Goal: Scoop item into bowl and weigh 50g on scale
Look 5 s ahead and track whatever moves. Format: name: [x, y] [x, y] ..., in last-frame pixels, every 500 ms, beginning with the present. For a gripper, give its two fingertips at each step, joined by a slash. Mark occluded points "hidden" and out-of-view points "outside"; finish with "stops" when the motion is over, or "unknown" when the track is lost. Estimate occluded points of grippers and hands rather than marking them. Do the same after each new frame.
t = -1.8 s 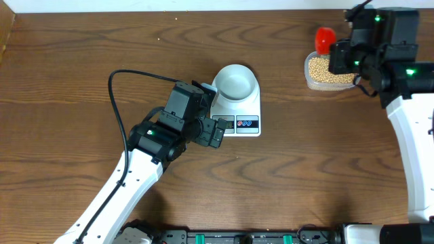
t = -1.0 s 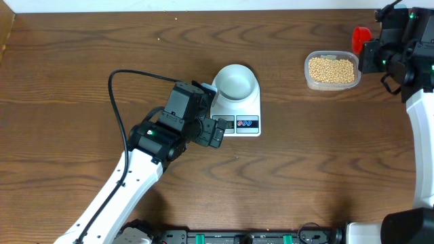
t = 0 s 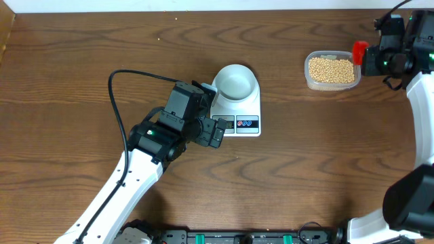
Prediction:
red measuring scoop: [361, 54] [354, 59] [347, 63] [340, 68] [335, 69] [331, 70] [327, 70] [332, 69] [342, 63] [335, 58] [299, 58]
robot's right gripper: [365, 57]/[365, 57] [352, 68]/[352, 68] [352, 69]/[352, 69] [344, 71]/[344, 71] [335, 75]/[335, 75] [328, 76]/[328, 76] [337, 74]/[337, 74] [345, 77]/[345, 77] [359, 73]/[359, 73] [357, 69]/[357, 69] [313, 68]/[313, 68]

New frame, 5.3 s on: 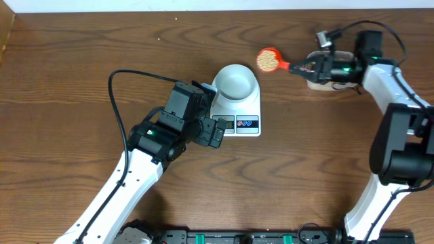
red measuring scoop: [271, 60] [257, 62] [248, 68] [243, 76] [240, 79] [240, 78] [241, 77] [241, 75] [241, 73] stops
robot's right gripper: [288, 68]/[288, 68] [268, 71]/[268, 71] [263, 72]/[263, 72] [257, 80]/[257, 80] [249, 84]/[249, 84] [251, 83]/[251, 83] [251, 81]/[251, 81] stops

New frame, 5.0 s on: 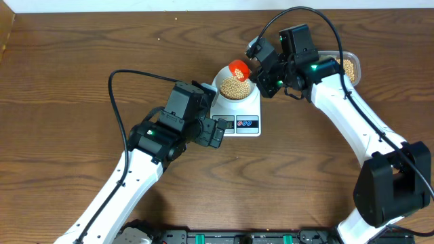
red measuring scoop: [239, 70] [239, 70] [239, 69] [245, 62] [251, 55] [271, 48] [346, 43] [346, 53] [346, 64] [347, 66] [342, 68]
robot's right gripper: [251, 77]/[251, 77] [251, 76]/[251, 76] [251, 76]/[251, 76] [251, 76]/[251, 76] [251, 76]/[251, 76] [290, 50]/[290, 50] [353, 54]/[353, 54] [353, 66]/[353, 66] [352, 73]/[352, 73] [353, 74]/[353, 74] [347, 78]/[347, 78]

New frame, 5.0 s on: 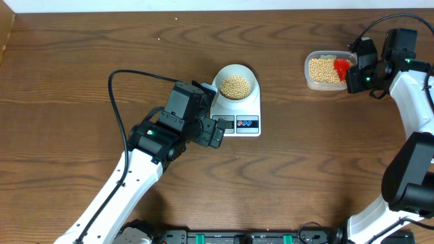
red measuring scoop: [342, 68] [337, 70] [334, 68] [349, 64] [338, 59] [303, 62] [269, 66] [245, 69] [242, 73] stops
robot's right gripper: [347, 78]/[347, 78] [342, 77]/[342, 77] [341, 75]/[341, 75] [363, 72]/[363, 72] [348, 67]/[348, 67] [302, 63]/[302, 63] [273, 68]/[273, 68] [259, 75]/[259, 75] [255, 79]/[255, 79] stops

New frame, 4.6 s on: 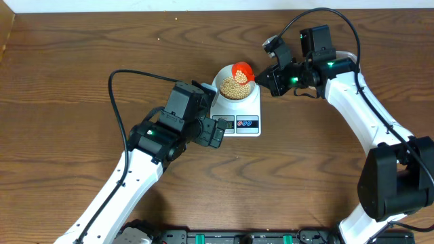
red measuring scoop: [243, 74] [240, 76] [237, 78] [237, 77] [237, 77] [237, 77] [237, 77] [237, 77] [251, 66] [274, 47] [300, 39]
robot's right gripper: [256, 79]/[256, 79] [255, 81]/[255, 81] [249, 84]/[249, 84] [249, 84]/[249, 84] [249, 84]/[249, 84] [249, 84]/[249, 84] [249, 84]/[249, 84] [249, 84]/[249, 84] [252, 79]/[252, 79] [259, 67]/[259, 67] [326, 54]/[326, 54]

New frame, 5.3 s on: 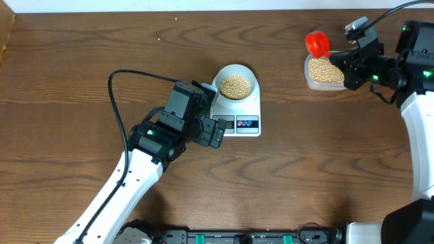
red measuring scoop: [319, 45] [334, 53] [340, 57] [337, 61] [332, 64] [327, 66] [318, 60] [310, 54] [299, 51] [277, 58] [256, 65]
robot's right gripper: [331, 60]/[331, 60] [342, 63]/[342, 63] [347, 66]/[347, 66] [351, 76]/[351, 76] [335, 76]/[335, 76] [339, 73]/[339, 73] [352, 71]/[352, 71] [342, 63]/[342, 63] [305, 58]/[305, 58] [269, 67]/[269, 67] [256, 73]/[256, 73]

